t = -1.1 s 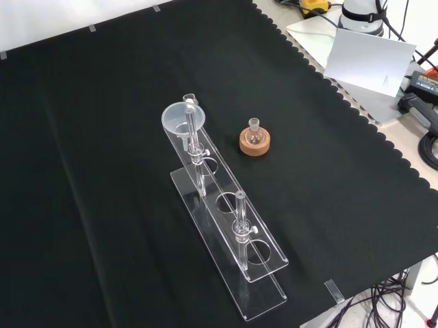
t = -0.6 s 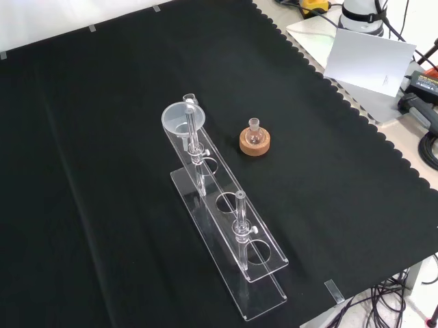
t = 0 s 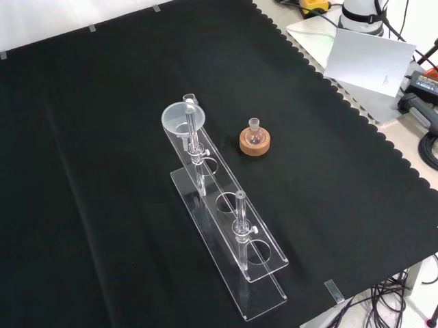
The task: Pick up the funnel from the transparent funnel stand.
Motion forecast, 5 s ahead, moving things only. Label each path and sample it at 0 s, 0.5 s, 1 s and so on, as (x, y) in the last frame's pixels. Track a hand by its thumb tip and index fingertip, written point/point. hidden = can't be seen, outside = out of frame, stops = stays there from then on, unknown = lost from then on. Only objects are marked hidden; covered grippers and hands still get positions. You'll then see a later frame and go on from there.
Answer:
white five-fingered robot hand: outside outside outside (233, 9)/(161, 3) (231, 24)/(157, 23) (229, 39)/(154, 43) (227, 61)/(151, 71) (218, 79)/(143, 92) (213, 100)/(138, 115) (216, 113)/(144, 133) (218, 121)/(146, 139)

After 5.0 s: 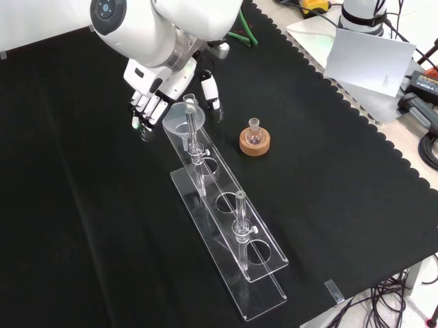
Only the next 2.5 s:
translucent plastic funnel: (183, 122) (184, 122) (184, 122) (183, 114) (183, 105) (185, 94)
white five-fingered robot hand: (218, 121)/(146, 139) (217, 122)/(150, 139) (215, 122)/(153, 138) (214, 116)/(154, 128) (215, 107)/(156, 117) (217, 96)/(157, 106)

